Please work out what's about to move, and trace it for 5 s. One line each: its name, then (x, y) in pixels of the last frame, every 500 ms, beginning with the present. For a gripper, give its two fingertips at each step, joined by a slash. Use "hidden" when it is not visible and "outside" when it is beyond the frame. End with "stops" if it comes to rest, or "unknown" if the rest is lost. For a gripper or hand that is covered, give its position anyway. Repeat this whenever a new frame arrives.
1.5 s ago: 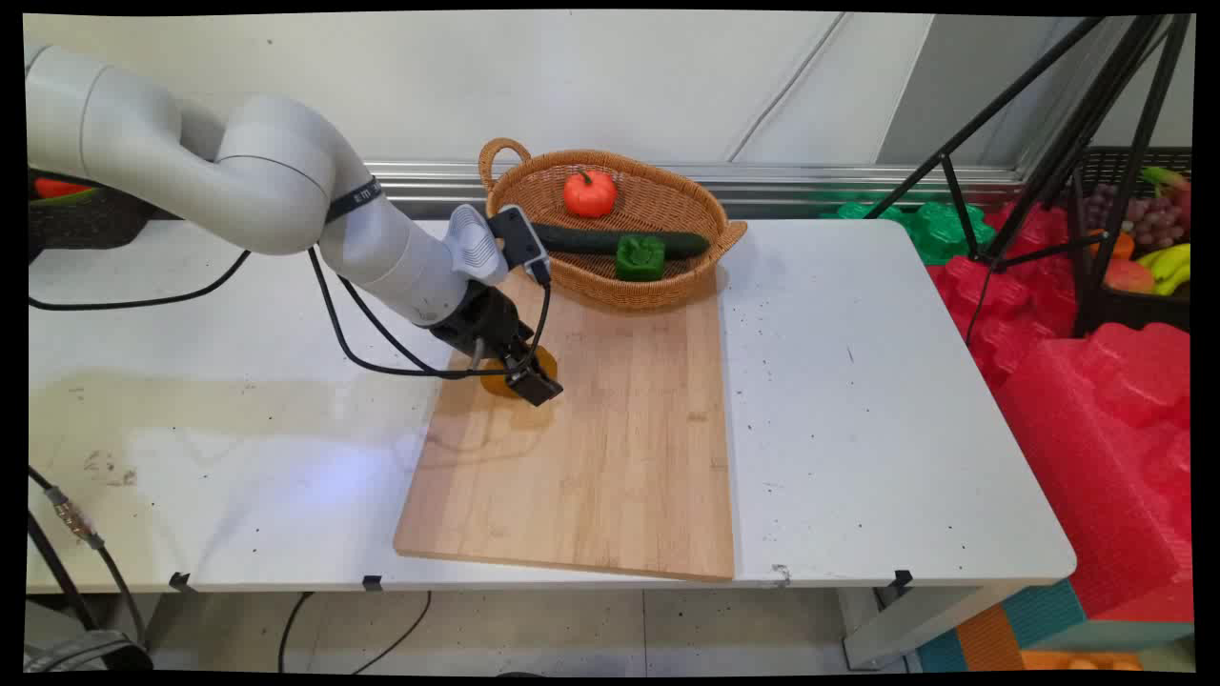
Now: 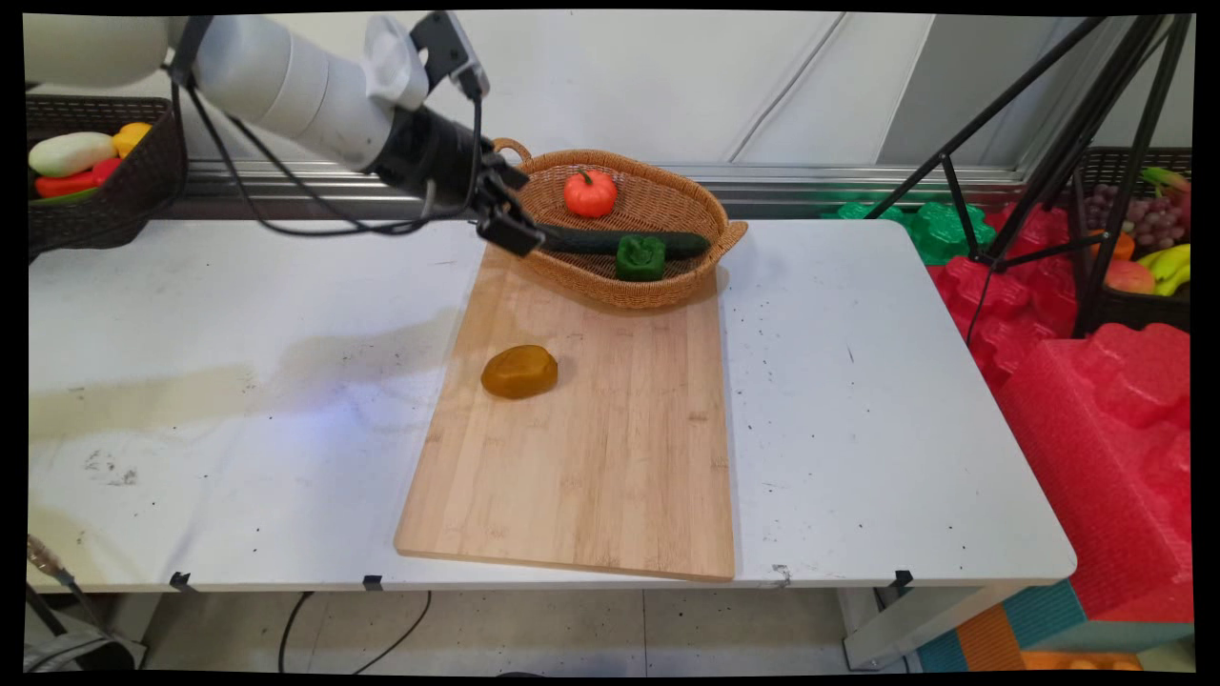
long green cucumber: (595, 242) (595, 242) (595, 242) (595, 240) (595, 234) (593, 224) (583, 202) (561, 204) (534, 276) (532, 332) (549, 369)
robot gripper: (530, 248)/(524, 185) (550, 243)/(541, 192) (570, 238)/(557, 199) (583, 235)/(570, 206) (583, 237)/(574, 212) (580, 235)/(575, 214) (566, 219)/(560, 198) (544, 230)/(540, 206) (517, 307)/(515, 278) (520, 366)/(516, 335) (538, 402)/(532, 372)

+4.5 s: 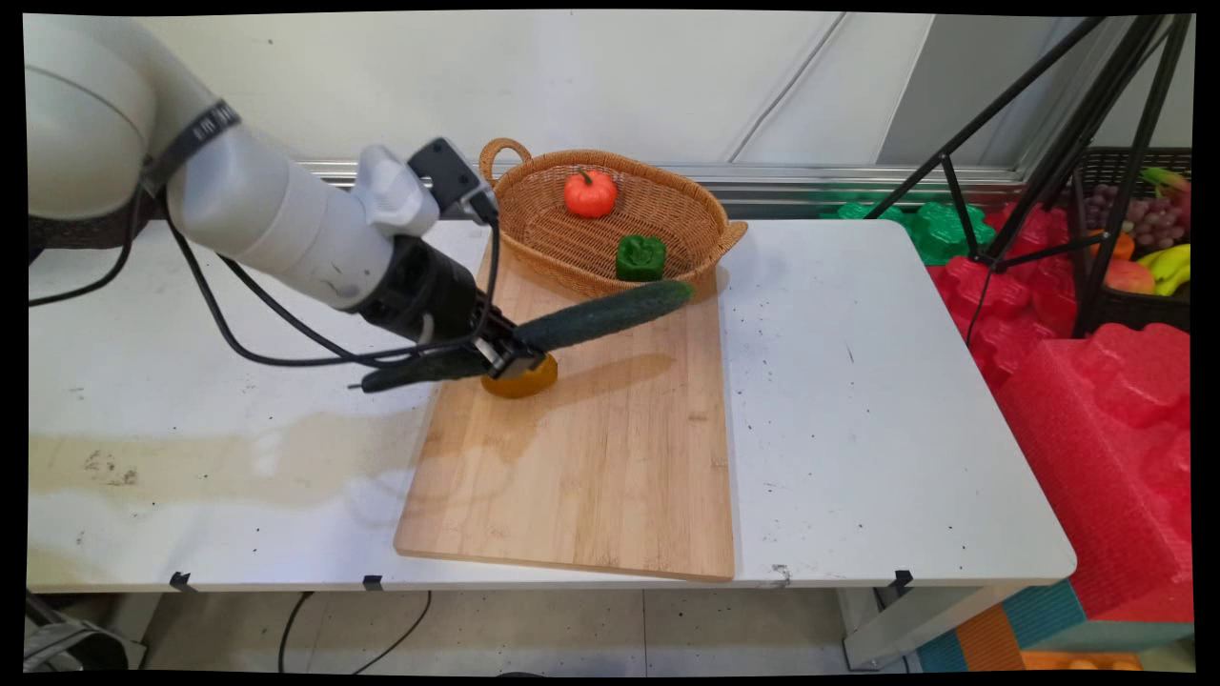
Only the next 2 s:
long green cucumber: (532, 335) (550, 371) (568, 407) (571, 423) (562, 427)
robot gripper: (520, 370)/(517, 339) (540, 404)/(533, 374) (559, 438)/(550, 409) (570, 464)/(555, 422) (576, 484)/(553, 421)

